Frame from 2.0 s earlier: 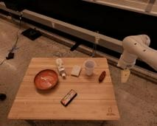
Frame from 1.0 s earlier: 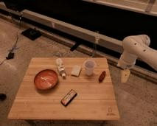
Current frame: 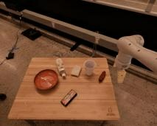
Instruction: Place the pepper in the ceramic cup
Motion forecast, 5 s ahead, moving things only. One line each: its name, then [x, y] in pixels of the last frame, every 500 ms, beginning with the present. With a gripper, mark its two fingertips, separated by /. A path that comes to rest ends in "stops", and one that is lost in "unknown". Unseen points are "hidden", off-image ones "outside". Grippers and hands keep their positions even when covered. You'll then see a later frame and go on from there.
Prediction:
robot's right gripper: [117, 82]/[112, 67] [113, 80]/[109, 67] [109, 79]/[105, 66] [106, 80]/[102, 67] [104, 81]/[100, 69] [102, 81]/[98, 69] [102, 80]/[97, 68] [103, 79]/[97, 67] [105, 80]/[97, 68] [105, 81]/[95, 71] [105, 81]/[96, 72]

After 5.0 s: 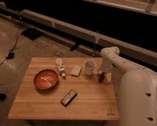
dark red pepper: [102, 76] [102, 76] [102, 74] [103, 69] [101, 65] [99, 63] [96, 63] [94, 60] [91, 59] [89, 60] [87, 60]
translucent white cup: [90, 67] [90, 67] [90, 67] [90, 67] [90, 67] [89, 67] [87, 67] stops
robot's right gripper: [105, 81]/[96, 72] [103, 80]/[97, 74] [100, 75]/[99, 75] [101, 69]/[100, 68] [98, 65]/[98, 64] [96, 63]/[95, 63] [94, 63]/[94, 62] [92, 60]/[91, 59] [89, 61]/[87, 59] [87, 62]/[84, 59] [87, 63]/[82, 60]

